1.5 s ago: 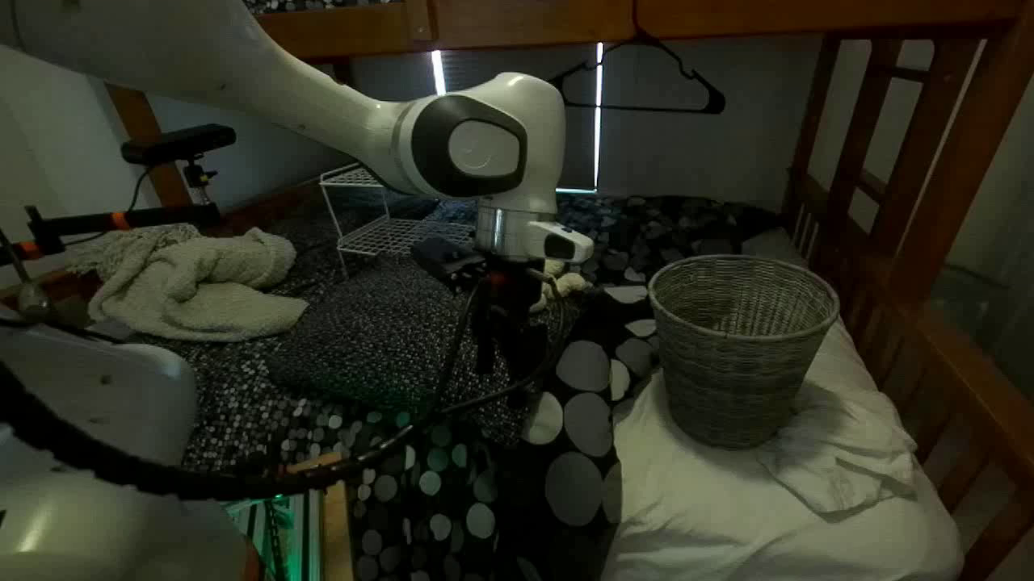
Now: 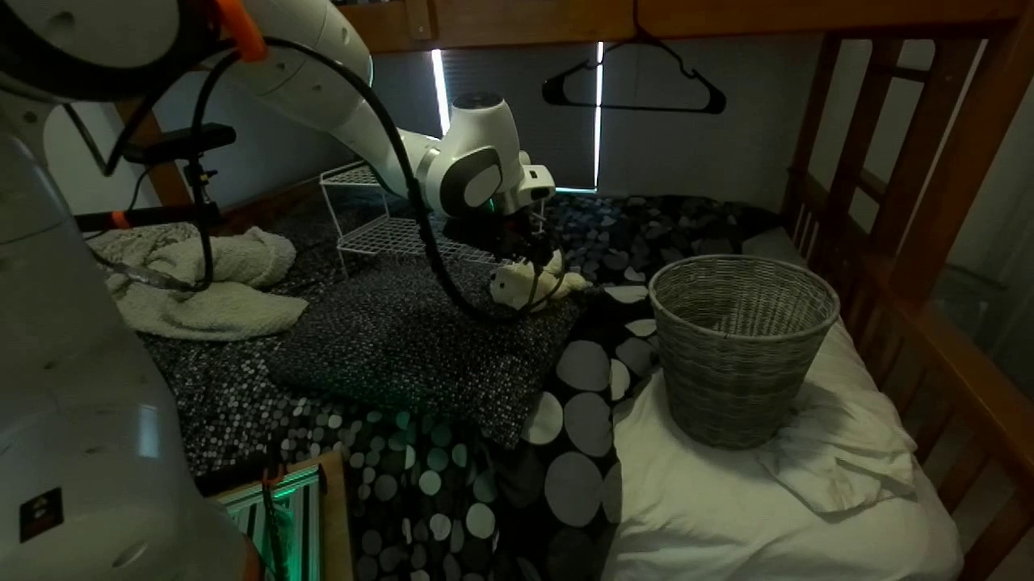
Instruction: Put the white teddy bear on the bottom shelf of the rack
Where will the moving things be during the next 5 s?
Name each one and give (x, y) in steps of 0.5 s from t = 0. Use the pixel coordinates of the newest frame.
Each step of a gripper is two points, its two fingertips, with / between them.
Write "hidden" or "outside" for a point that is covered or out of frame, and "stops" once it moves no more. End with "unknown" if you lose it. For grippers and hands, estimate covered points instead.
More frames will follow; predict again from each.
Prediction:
white teddy bear: (536, 284) (538, 286) (538, 286) (512, 262) (472, 241) (472, 252) hidden hidden hidden hidden (488, 247)
gripper: (539, 274)/(502, 262) (543, 282)/(511, 268) (540, 290)/(528, 283) (508, 261)/(503, 259) (462, 217)/(457, 215) (460, 255)/(456, 253) (470, 252)/(466, 251) (478, 248)/(474, 248) (480, 234)/(476, 234) (471, 223)/(448, 223) (449, 226)/(414, 218)

